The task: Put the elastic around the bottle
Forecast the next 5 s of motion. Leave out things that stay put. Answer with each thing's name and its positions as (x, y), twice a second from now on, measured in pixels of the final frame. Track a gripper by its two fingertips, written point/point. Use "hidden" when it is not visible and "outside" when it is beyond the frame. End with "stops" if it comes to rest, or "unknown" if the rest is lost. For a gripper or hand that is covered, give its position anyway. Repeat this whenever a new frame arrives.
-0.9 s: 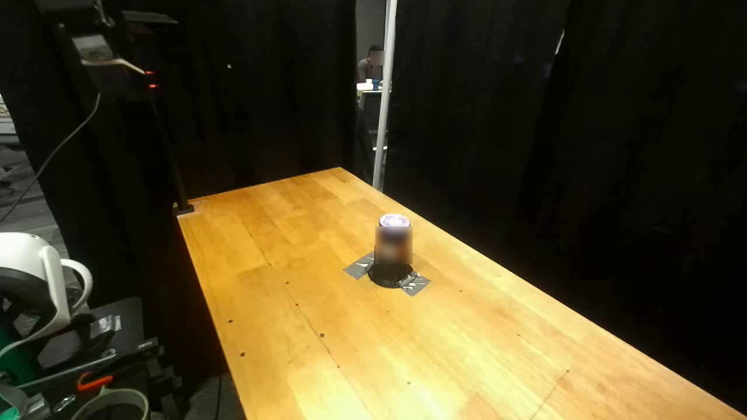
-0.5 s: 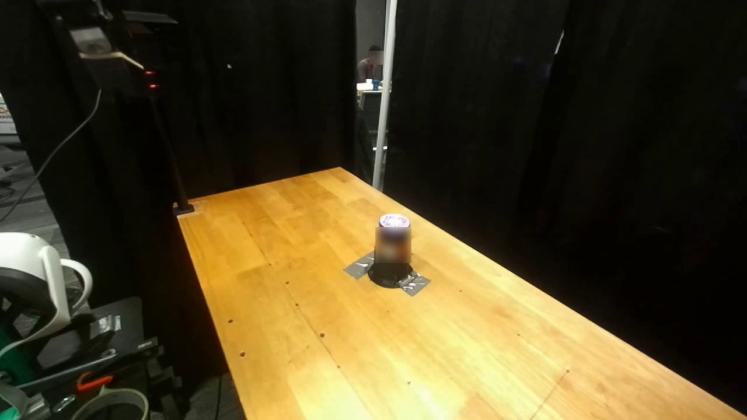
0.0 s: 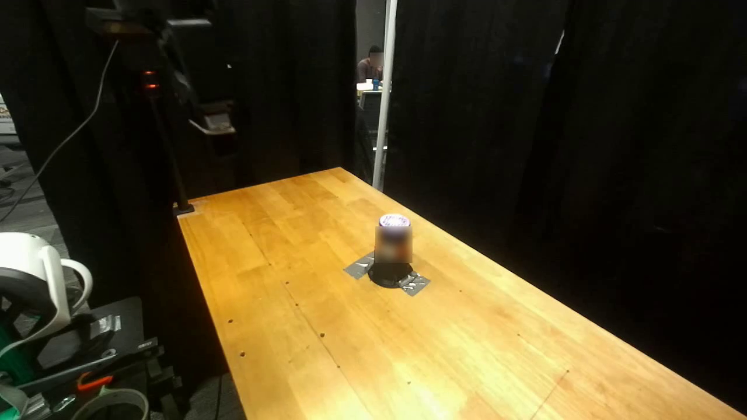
thin elastic band: (212, 126) (303, 183) (352, 196) (398, 206) (405, 211) (401, 217) (395, 226) (389, 236) (388, 238) stops
gripper: (230, 155)/(212, 142) (319, 211)/(286, 185) (385, 220)/(351, 200) (419, 226)/(386, 207) (421, 231)/(390, 212) (417, 234)/(386, 215) (409, 245)/(379, 225) (402, 255)/(368, 238) (391, 259)/(355, 242) (386, 264)/(356, 250) (362, 265)/(354, 261)

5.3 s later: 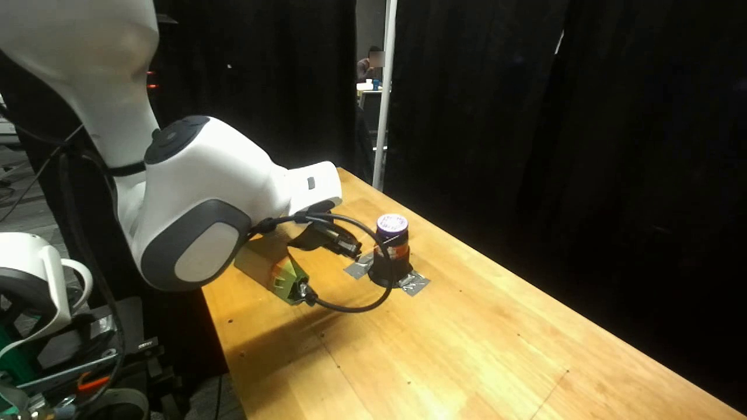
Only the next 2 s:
gripper: (356, 255)/(351, 253) (358, 250)/(354, 248) (371, 237)/(367, 235) (366, 261)/(353, 254) (350, 301)/(320, 281)

